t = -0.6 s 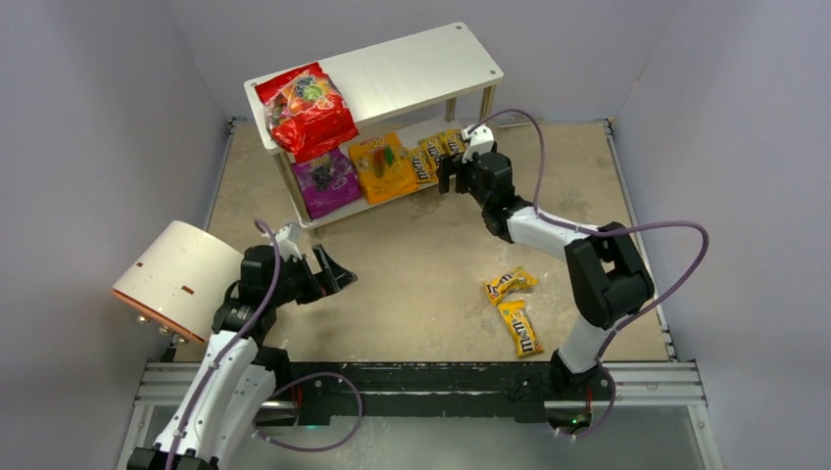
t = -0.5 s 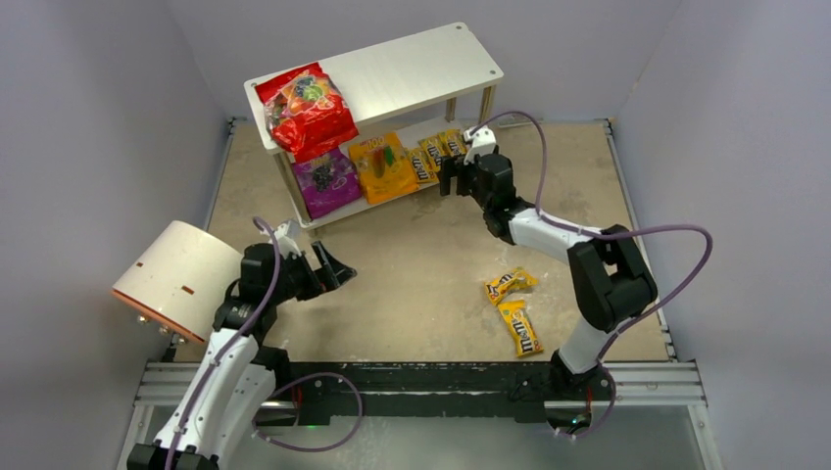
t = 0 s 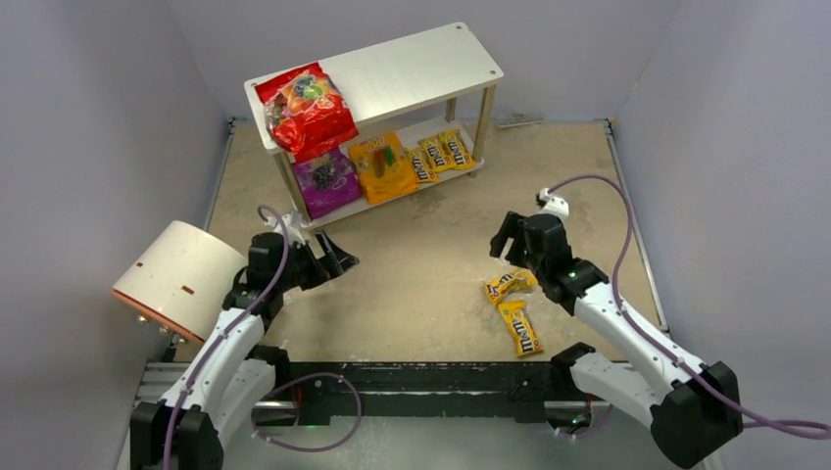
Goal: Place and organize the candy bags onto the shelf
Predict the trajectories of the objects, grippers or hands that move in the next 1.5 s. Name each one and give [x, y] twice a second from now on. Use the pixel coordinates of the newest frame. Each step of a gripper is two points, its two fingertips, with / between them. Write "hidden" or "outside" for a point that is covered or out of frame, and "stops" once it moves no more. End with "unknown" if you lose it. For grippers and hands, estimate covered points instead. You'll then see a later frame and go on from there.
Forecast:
robot's right gripper: [493, 239]/[523, 247] [496, 264]/[523, 275] [495, 243]/[527, 255] [499, 235]/[531, 244]

